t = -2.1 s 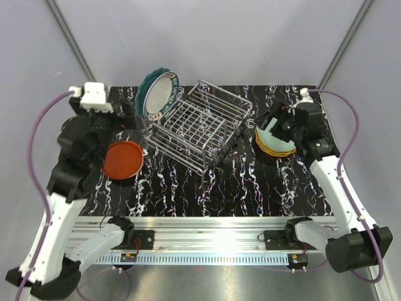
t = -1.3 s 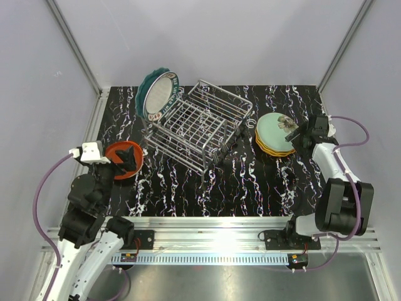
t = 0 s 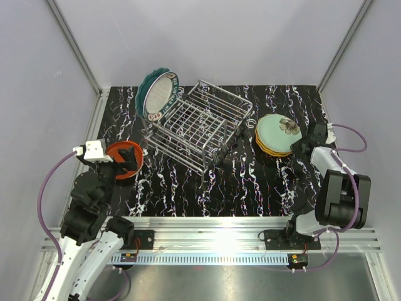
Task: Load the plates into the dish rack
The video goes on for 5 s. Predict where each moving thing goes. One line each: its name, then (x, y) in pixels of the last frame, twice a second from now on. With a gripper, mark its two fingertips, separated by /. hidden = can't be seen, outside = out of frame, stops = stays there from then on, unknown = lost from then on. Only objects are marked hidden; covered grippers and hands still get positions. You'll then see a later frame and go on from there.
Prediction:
mint green plate with flower: (279, 134) (279, 136) (280, 137) (280, 137) (279, 137) (279, 137) (280, 137) (284, 137) (287, 132) (291, 120) (291, 106)
robot's left gripper: (107, 148)/(133, 146) (107, 148)/(133, 146) (110, 148)/(135, 146) (111, 148)/(137, 147) (112, 148)/(137, 147) (113, 148)/(138, 147) (113, 148)/(138, 147) (113, 148)/(139, 147) (113, 148)/(139, 147) (113, 148)/(139, 147) (128, 144)/(149, 145)
robot's right gripper: (293, 150)/(294, 151) (292, 152)/(293, 153) (291, 153)/(292, 154) (290, 153)/(291, 156) (288, 152)/(291, 158) (286, 150)/(290, 157) (286, 150)/(288, 154) (295, 150)/(295, 150) (297, 149)/(297, 149) (305, 133)/(305, 133) (307, 121)/(307, 121)

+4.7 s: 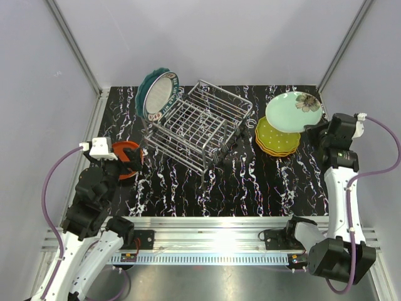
mint green plate with flower: (294, 112) (286, 103) (267, 98) (243, 106) (227, 120) (221, 126) (215, 129) (187, 116) (163, 106) (157, 106) (157, 105)
robot's left gripper: (115, 148)/(139, 147) (136, 142)/(155, 144) (171, 138)/(184, 137) (195, 126)/(208, 123) (204, 122)/(214, 118) (209, 120)/(209, 119) (202, 122)/(204, 122) (177, 104)/(179, 104) (147, 99)/(150, 100) (145, 96)/(148, 97) (149, 96)/(151, 98)
robot's right gripper: (307, 127)/(307, 127) (304, 118)/(304, 118) (290, 111)/(290, 111) (264, 116)/(264, 116) (251, 125)/(251, 125) (247, 129)/(247, 129) (243, 126)/(247, 129) stops

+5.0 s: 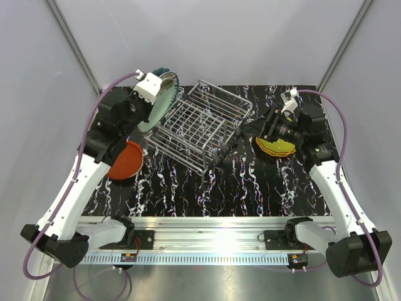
mint green plate with flower: (157, 105) (158, 104) (158, 105) (154, 102) (154, 102) (156, 105) (157, 105) (160, 105) (166, 99) stops
robot's left gripper: (148, 96)/(151, 97) (150, 97)/(153, 98) (150, 96)/(152, 98) (143, 93)/(146, 95) (145, 93)/(148, 94) (148, 96)/(151, 98) (149, 97)/(151, 99) (150, 97)/(154, 99) (147, 88)/(155, 93) (141, 85)/(153, 92) (117, 80)/(146, 88)

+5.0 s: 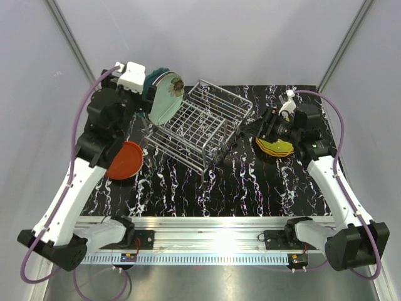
robot's left gripper: (120, 80)/(148, 89) (107, 117)/(136, 118) (108, 134)/(135, 134) (98, 137)/(125, 133) (98, 137)/(126, 133) (99, 137)/(127, 134) (99, 138)/(127, 134) (100, 137)/(128, 134) stops
robot's right gripper: (242, 129)/(250, 132) (260, 130)/(271, 136) (294, 139)/(301, 146) (294, 147)/(298, 152) (293, 148)/(296, 151) (294, 148)/(295, 148) (297, 147)/(298, 148) (299, 149)/(299, 150) (298, 148)/(301, 151) stops

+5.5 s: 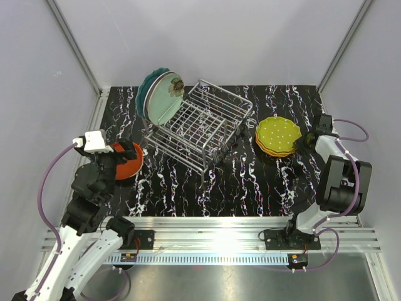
lime green polka-dot plate: (279, 134) (280, 136) (281, 137) (278, 139) (275, 146) (270, 150) (269, 151) (266, 153) (259, 154) (253, 164) (249, 171)
robot's left gripper: (103, 137)/(130, 134) (103, 137)/(130, 134) (105, 137)/(132, 135) (110, 137)/(137, 135) (122, 138)/(147, 138) (127, 143)/(150, 143) (127, 145)/(151, 145) (128, 145)/(152, 146) (129, 145)/(153, 146) (149, 159)/(167, 158) (152, 169)/(168, 167)
robot's right gripper: (295, 148)/(296, 150) (296, 148)/(297, 149) (296, 145)/(297, 147) (296, 145)/(296, 146) (290, 159)/(290, 160) (287, 163)/(287, 163) (288, 162)/(288, 162) (286, 164)/(286, 164) (277, 161)/(278, 161) (272, 173)/(272, 173) (268, 182)/(268, 183)

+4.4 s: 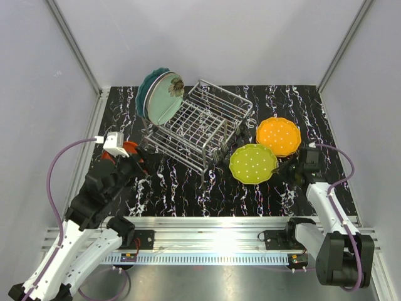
lime green polka-dot plate: (253, 164) (250, 170) (249, 171) (249, 171) (251, 167) (250, 164) (246, 164) (243, 168) (241, 175) (238, 178) (236, 174)
robot's left gripper: (143, 154)/(163, 153) (152, 169)/(168, 167) (152, 170)/(168, 168) (152, 170)/(169, 168) (151, 169)/(168, 167) (150, 169)/(167, 167) (156, 172)/(171, 169) (175, 187)/(185, 181) (197, 204)/(209, 199) (216, 201)/(229, 194) (213, 202)/(227, 196)
robot's right gripper: (274, 172)/(274, 172) (268, 182)/(268, 182) (267, 180)/(270, 183) (268, 177)/(270, 180) (268, 178)/(269, 178) (267, 174)/(267, 175) (264, 174)/(265, 174) (262, 177)/(262, 178) (260, 183)/(261, 184) (258, 184)/(258, 184) (259, 179)/(266, 189)

